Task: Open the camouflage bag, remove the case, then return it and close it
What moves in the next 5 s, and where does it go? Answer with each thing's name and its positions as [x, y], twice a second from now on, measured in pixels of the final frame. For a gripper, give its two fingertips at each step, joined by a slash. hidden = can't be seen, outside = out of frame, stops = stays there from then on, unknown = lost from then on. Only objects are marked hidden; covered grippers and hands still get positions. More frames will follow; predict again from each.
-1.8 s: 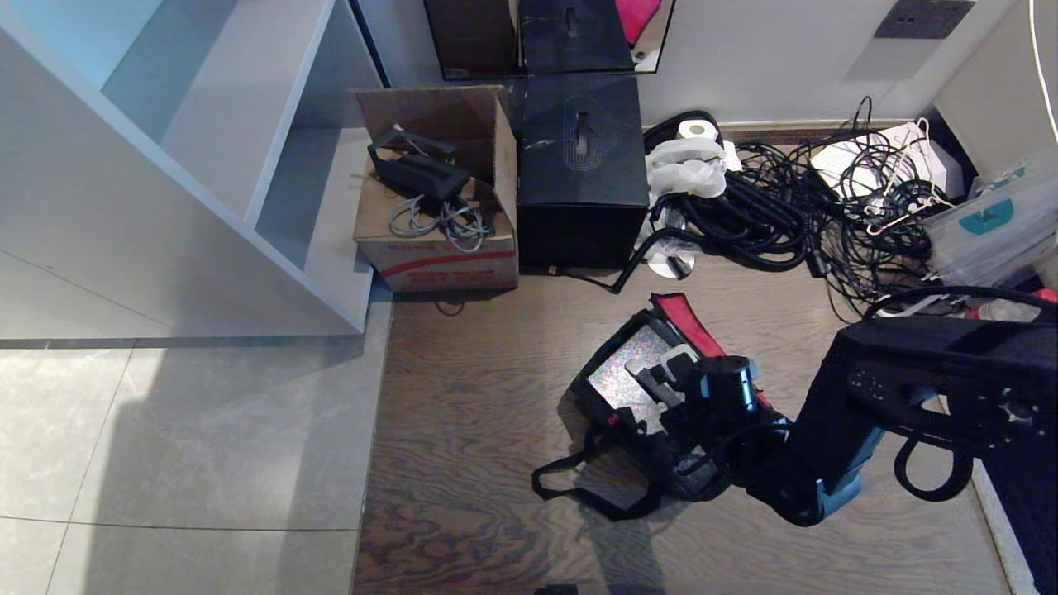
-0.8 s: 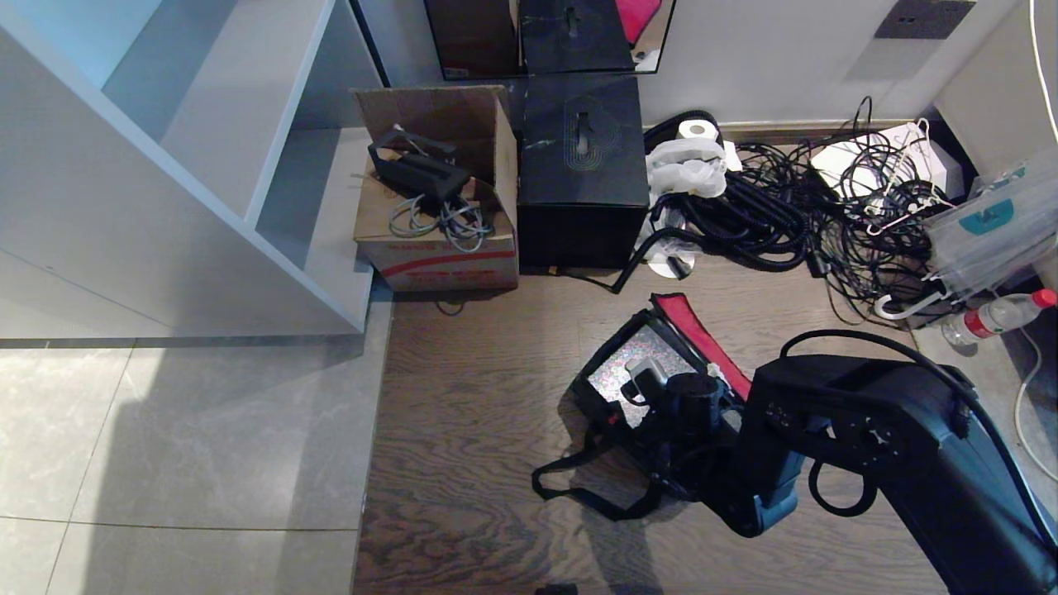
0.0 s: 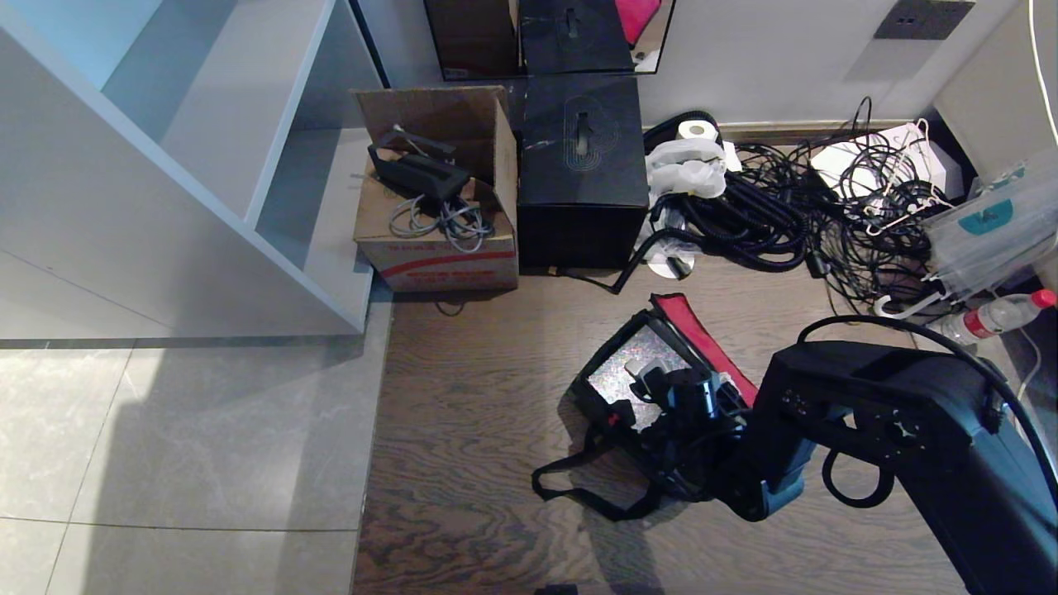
black case with handle: [656, 405] [656, 405] [657, 405] [664, 401] [683, 388] [698, 378] [701, 376] [704, 373] [708, 369] [713, 365] [718, 354]
dark fabric bag with red lining: [666, 403] [666, 403] [666, 403] [672, 400] [688, 391] [701, 383] [703, 381] [705, 380] [710, 378] [714, 376] [719, 365]
robot's right gripper: [674, 422]/[720, 385] [667, 425]/[715, 390] [670, 414]/[717, 379] [679, 400]/[727, 367] [715, 374]/[765, 340] [724, 378]/[773, 345] [729, 374]/[777, 343] [740, 365]/[764, 349] [748, 358]/[752, 356] [755, 339]/[760, 336] [773, 308]/[778, 305]

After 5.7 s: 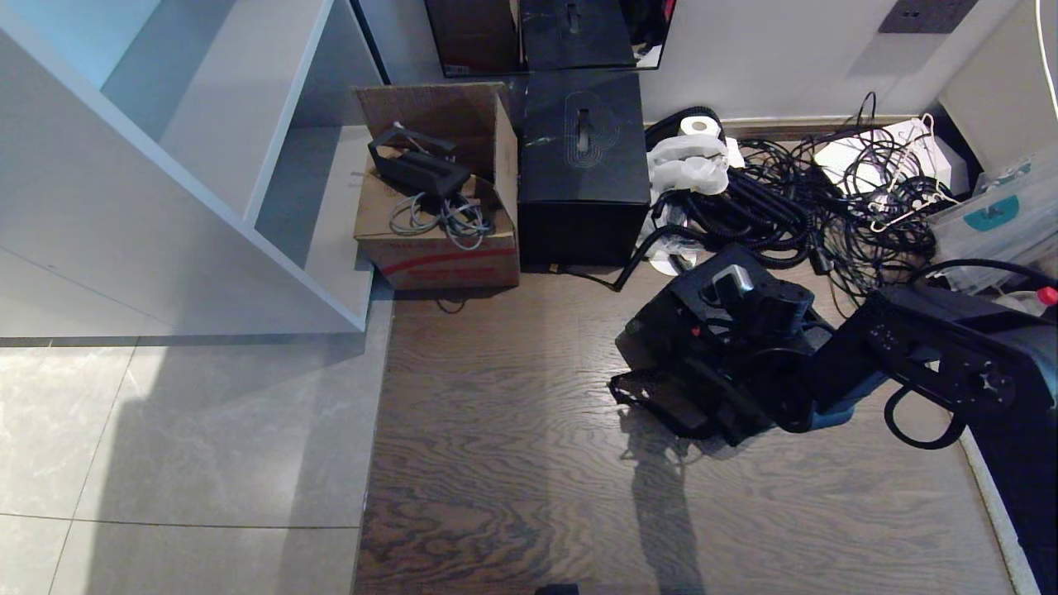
black case with handle: [724, 340] [719, 342] [714, 347] [724, 340] [735, 333] [744, 324] [753, 312] [762, 300] [750, 288] [733, 278] [669, 282]
robot's right gripper: [788, 292]/[793, 290] [777, 304]/[782, 301] [762, 315]/[767, 313] [753, 315]/[758, 313] [773, 293]/[778, 291] [793, 276]/[799, 274] [799, 267]/[805, 265] [809, 251]/[815, 248] [800, 235]/[807, 232] [763, 227]/[770, 223] [687, 232]/[693, 228]

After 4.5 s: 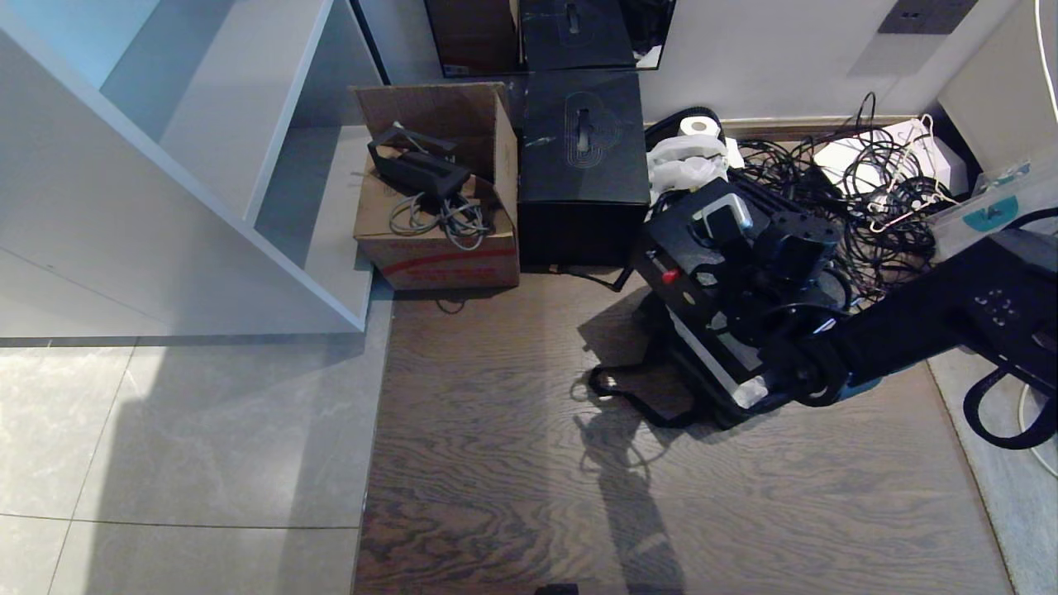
black case with handle: [737, 278] [674, 280] [617, 313] [601, 343] [634, 351] [668, 356] [687, 356] [679, 366] stops
dark fabric bag with red lining: [734, 336] [730, 339] [726, 340] [728, 340] [738, 339] [758, 336] [789, 331] stops
robot's right gripper: [767, 227]/[774, 224] [692, 230]/[698, 227] [626, 268]/[631, 265] [609, 306]/[614, 303] [643, 319]/[647, 316] [694, 321]/[698, 319] [705, 324]/[709, 322] [693, 348]/[708, 340] [681, 381]/[720, 357] [769, 371]/[772, 369] [929, 419]/[931, 418]

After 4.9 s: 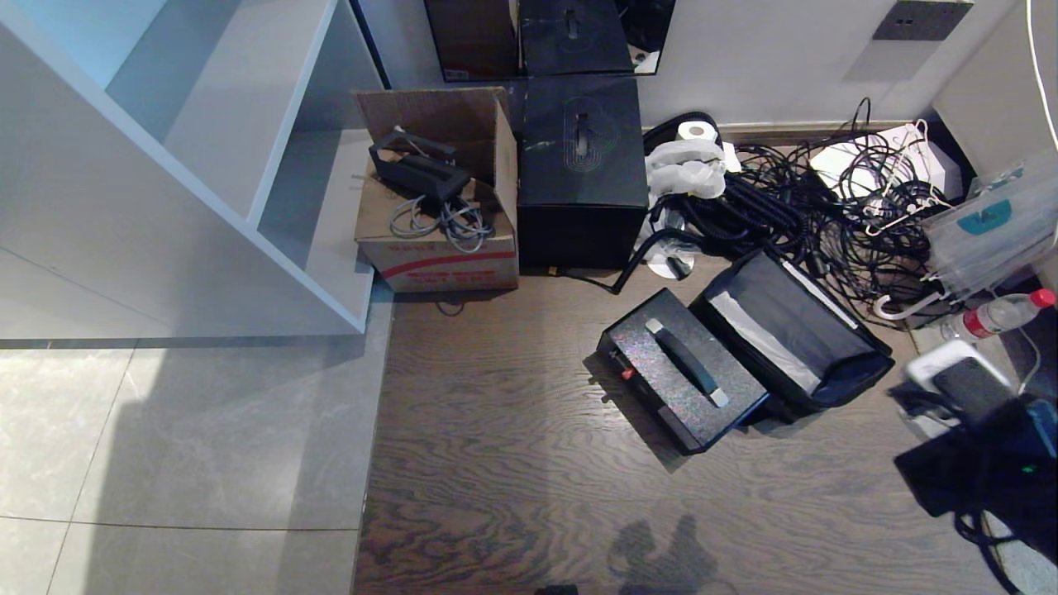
black case with handle: [683, 370] [683, 370] [683, 370] [683, 370] [683, 370] [683, 370] [683, 370] [683, 370] [684, 377] [685, 384] [686, 392]
dark fabric bag with red lining: [787, 332] [787, 332] [787, 332] [787, 332] [787, 332] [787, 332] [787, 332] [787, 332] [790, 339] [792, 345] [795, 352]
robot's right gripper: [900, 410]/[902, 409] [1056, 527]/outside outside outside stops

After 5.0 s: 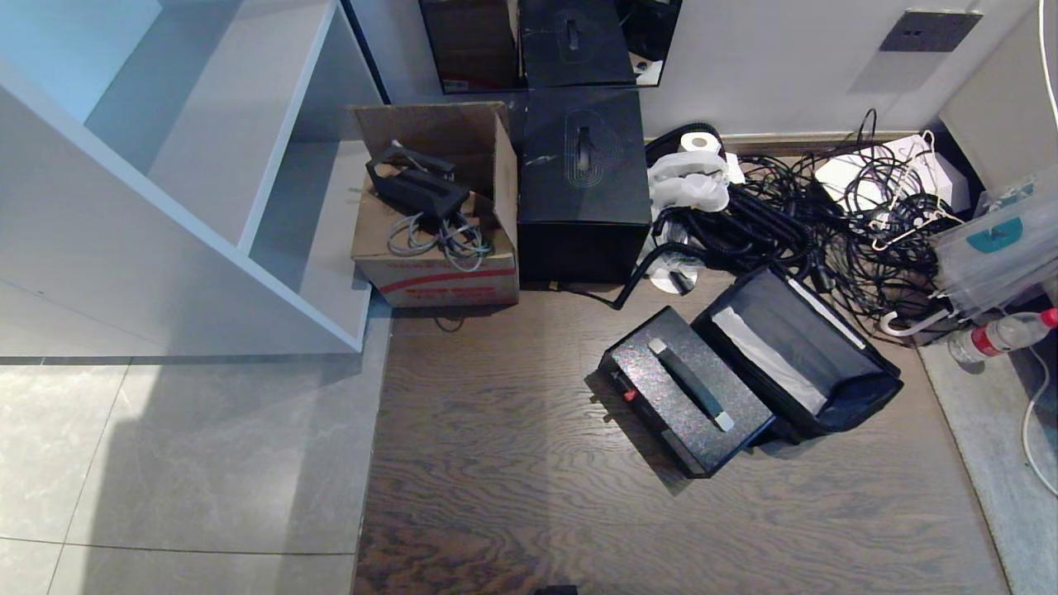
black case with handle: [686, 392] [686, 392] [691, 379] [695, 369] stops
dark fabric bag with red lining: [795, 352] [795, 352] [804, 339] [812, 327] stops

